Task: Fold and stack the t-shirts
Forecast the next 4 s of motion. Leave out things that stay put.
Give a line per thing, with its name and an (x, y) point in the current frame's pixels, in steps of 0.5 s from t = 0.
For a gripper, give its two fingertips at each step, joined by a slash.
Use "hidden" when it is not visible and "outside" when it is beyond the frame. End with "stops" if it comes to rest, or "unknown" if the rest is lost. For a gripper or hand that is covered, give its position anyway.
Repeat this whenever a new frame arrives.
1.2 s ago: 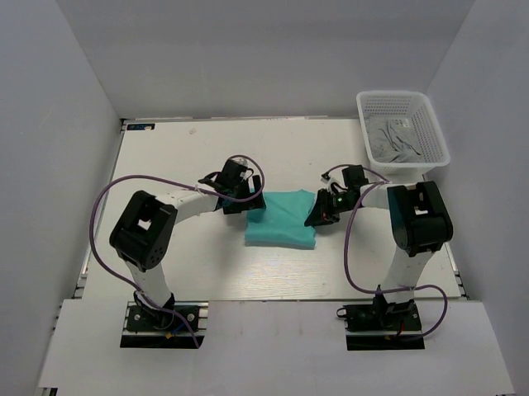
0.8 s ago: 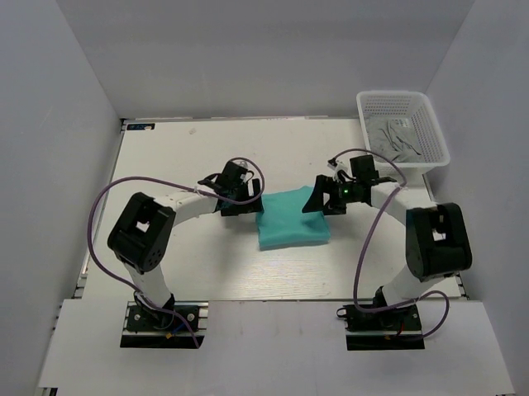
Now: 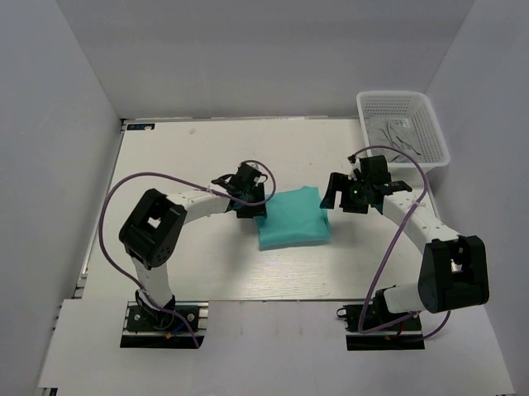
folded teal t-shirt: (293, 219) (261, 206) (218, 181) (180, 158) (156, 147) (150, 144) stops
robot's left gripper: (253, 217)/(266, 215) (238, 201)/(238, 201) (183, 169)/(183, 169) (156, 148)/(156, 148) (132, 139)/(132, 139) (115, 131)/(136, 135) (119, 119)/(143, 116) (171, 190)/(196, 180) (200, 201)/(222, 195)
robot's right gripper: (321, 205)/(343, 209) (325, 207)/(348, 211) (323, 203)/(344, 206) (320, 197)/(341, 200) (318, 190)/(338, 193) (316, 190)/(336, 193) (317, 187)/(337, 190) (321, 210)/(341, 212) (323, 218)/(342, 221)

